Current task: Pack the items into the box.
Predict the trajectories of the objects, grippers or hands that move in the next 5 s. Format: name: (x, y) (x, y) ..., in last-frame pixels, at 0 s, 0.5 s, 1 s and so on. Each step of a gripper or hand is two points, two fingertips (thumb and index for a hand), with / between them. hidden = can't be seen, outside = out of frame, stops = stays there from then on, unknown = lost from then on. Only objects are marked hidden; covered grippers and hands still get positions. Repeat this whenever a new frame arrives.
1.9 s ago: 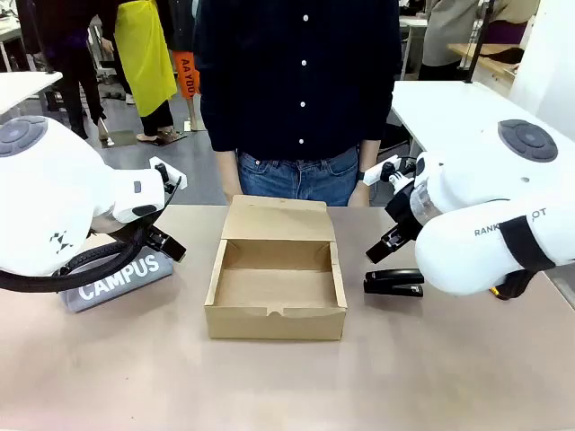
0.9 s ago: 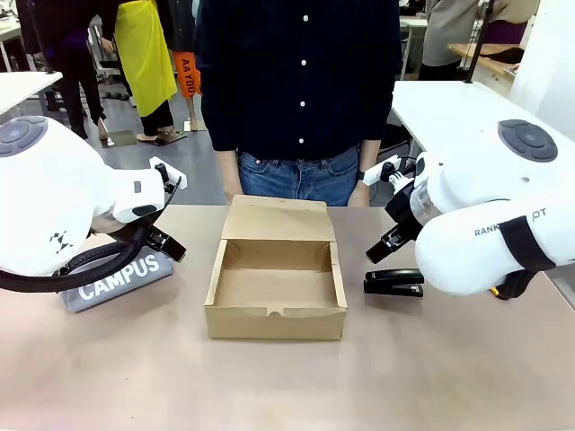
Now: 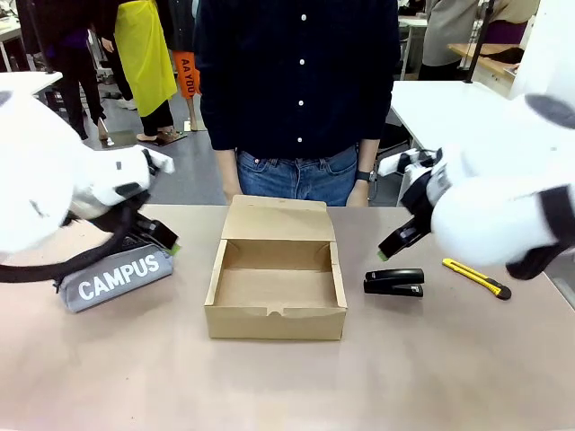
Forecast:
hand on the right: (349, 211)/(355, 223) (349, 211)/(355, 223) (354, 208)/(367, 225) (358, 205)/(379, 228) (361, 203)/(387, 230) (361, 202)/(388, 229) (359, 201)/(385, 229) (356, 200)/(382, 228) stops
robot's left gripper: (175, 252)/(142, 237) (89, 208)/(61, 225) outside outside stops
robot's right gripper: (413, 239)/(381, 256) (500, 211)/(476, 192) outside outside outside outside (561, 239)/(552, 211) (456, 288)/(451, 298) (441, 312)/(448, 339) (438, 297)/(450, 325) (401, 251)/(417, 283)

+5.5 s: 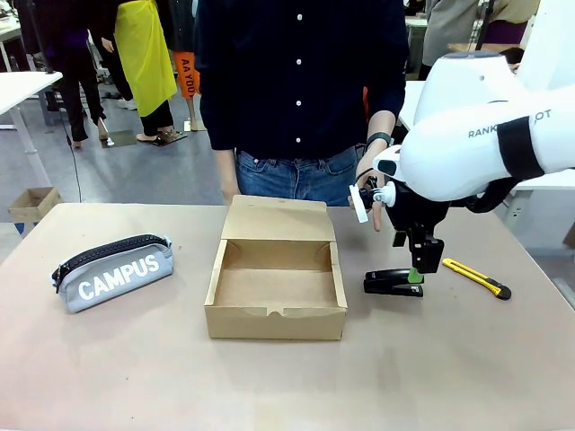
black stapler: (394, 282) (394, 282) (394, 282) (394, 282) (394, 282) (392, 279) (392, 276) (397, 270) (417, 244) (411, 234) (332, 248)
hand on the left: (239, 208)/(234, 221) (239, 208)/(234, 221) (238, 208)/(233, 221) (237, 208)/(232, 221) (235, 209)/(230, 222) (232, 210)/(226, 223) (226, 210)/(220, 224) (218, 212)/(213, 225) stops
hand on the right: (354, 203)/(377, 231) (352, 203)/(376, 231) (350, 202)/(374, 231) (349, 201)/(372, 231) (348, 201)/(371, 230) (343, 196)/(360, 218) (329, 181)/(324, 185) (336, 209)/(341, 222) stops
robot's right gripper: (399, 248)/(412, 281) (398, 250)/(408, 281) (390, 253)/(396, 284) (389, 258)/(394, 287) (391, 264)/(394, 286) (392, 277)/(392, 278) (392, 272)/(393, 282) (395, 265)/(396, 274) (437, 215)/(439, 222) (426, 226)/(429, 236) (347, 237)/(350, 248)

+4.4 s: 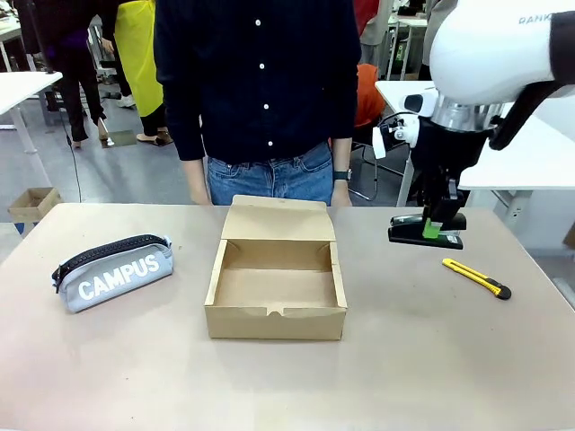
black stapler: (427, 231) (348, 245) (279, 255) (284, 258) (287, 280) (287, 294) stops
hand on the left: (211, 211)/(206, 224) (215, 210)/(209, 224) (218, 210)/(213, 224) outside outside outside outside (243, 209)/(238, 222) stops
hand on the right: (334, 211)/(341, 224) (332, 211)/(338, 224) (332, 211)/(339, 224) (344, 211)/(350, 224) (353, 211)/(359, 224) (356, 211)/(361, 224) (353, 211)/(358, 224) stops
robot's right gripper: (427, 227)/(430, 236) (375, 231)/(377, 242) (279, 250)/(282, 261) (284, 252)/(287, 262) (286, 249)/(294, 272) (286, 246)/(294, 270) (289, 238)/(299, 267) (363, 211)/(362, 228) (534, 229)/(530, 219) (573, 243)/outside (567, 244)/outside

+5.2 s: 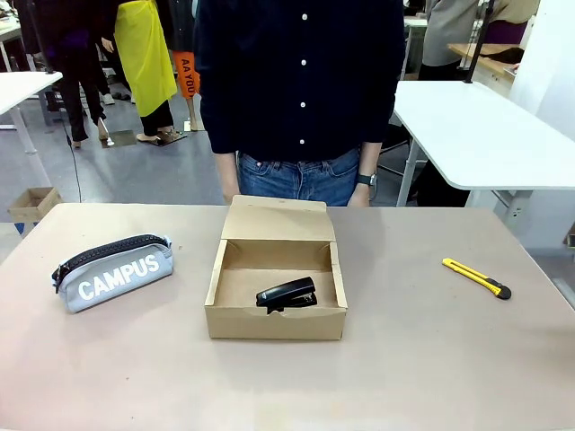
hand on the right: (349, 211)/(354, 224) (385, 207)/(400, 224) (422, 204)/(445, 225) (429, 203)/(455, 225) (428, 202)/(454, 224) (426, 202)/(452, 224) (425, 202)/(450, 224) (425, 202)/(449, 224) (424, 204)/(447, 226) stops
robot's right gripper: (569, 243)/outside (571, 243)/outside (571, 243)/outside (571, 243)/outside (549, 246)/(546, 232) (522, 229)/(509, 251) (532, 206)/(518, 236) (520, 209)/(512, 239) (491, 232)/(486, 258) (477, 246)/(473, 272) (474, 261)/(469, 286)

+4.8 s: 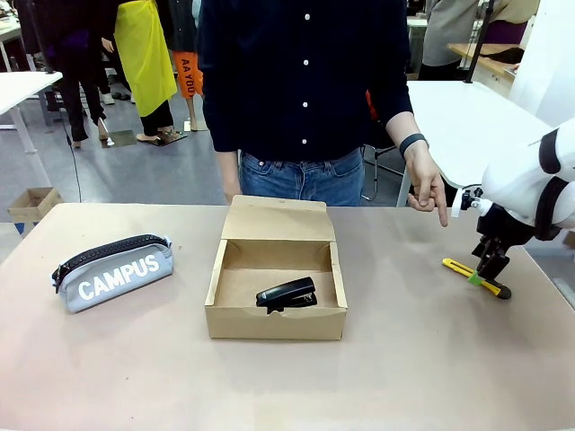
yellow utility knife: (477, 278) (477, 278) (477, 278) (478, 278) (478, 277) (488, 265) (500, 260) (411, 255) (322, 250) (275, 251) (285, 244)
hand on the left: (242, 209)/(236, 222) (241, 209)/(235, 222) (240, 209)/(234, 222) (238, 209)/(233, 222) (236, 209)/(231, 222) (230, 211)/(225, 224) (218, 212)/(213, 225) (214, 212)/(209, 225) (210, 212)/(205, 225) (210, 212)/(205, 225) (216, 211)/(210, 224)
hand on the right: (422, 205)/(445, 226) (420, 205)/(442, 226) (420, 204)/(440, 225) (418, 203)/(439, 225) (416, 202)/(438, 224) (389, 193)/(400, 208) (332, 211)/(339, 224) outside outside (328, 211)/(335, 224) (330, 211)/(337, 224)
robot's right gripper: (476, 257)/(471, 282) (473, 262)/(468, 285) (472, 275)/(470, 283) (471, 276)/(471, 280) (472, 275)/(470, 281) (482, 261)/(481, 267) (493, 256)/(493, 263) (458, 240)/(457, 248) (315, 244)/(317, 253) (269, 247)/(271, 255) (279, 240)/(281, 248)

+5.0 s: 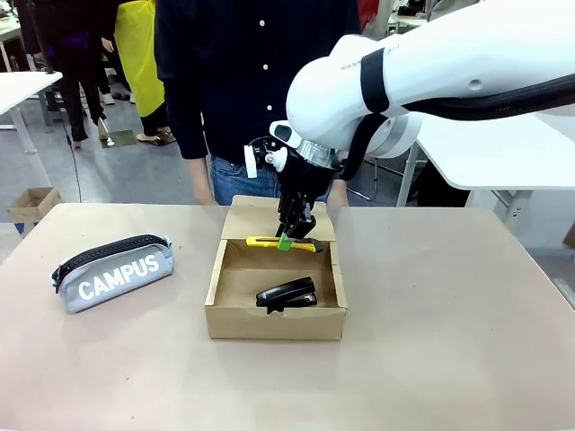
yellow utility knife: (285, 244) (281, 269) (279, 279) stops
hand on the left: (216, 211)/(210, 224) (228, 210)/(222, 223) (239, 208)/(234, 220) (248, 206)/(243, 219) (250, 206)/(245, 218) (249, 206)/(244, 219) (249, 207)/(243, 219) (254, 202)/(248, 215) (264, 140)/(260, 154) (269, 81)/(268, 97) (272, 143)/(266, 161)
hand on the right: (330, 211)/(337, 224) (339, 211)/(345, 224) (348, 211)/(353, 224) (352, 211)/(358, 224) (352, 211)/(357, 224) (352, 211)/(358, 224) (352, 211)/(358, 224) (345, 208)/(352, 219) (341, 143)/(345, 155) (342, 78)/(340, 95) (320, 140)/(324, 158)
robot's right gripper: (279, 240)/(281, 248) (280, 238)/(285, 254) (281, 229)/(289, 256) (312, 220)/(319, 246) (439, 206)/(433, 224) (512, 230)/(507, 217) (525, 225)/(539, 198) (519, 229)/(528, 204) stops

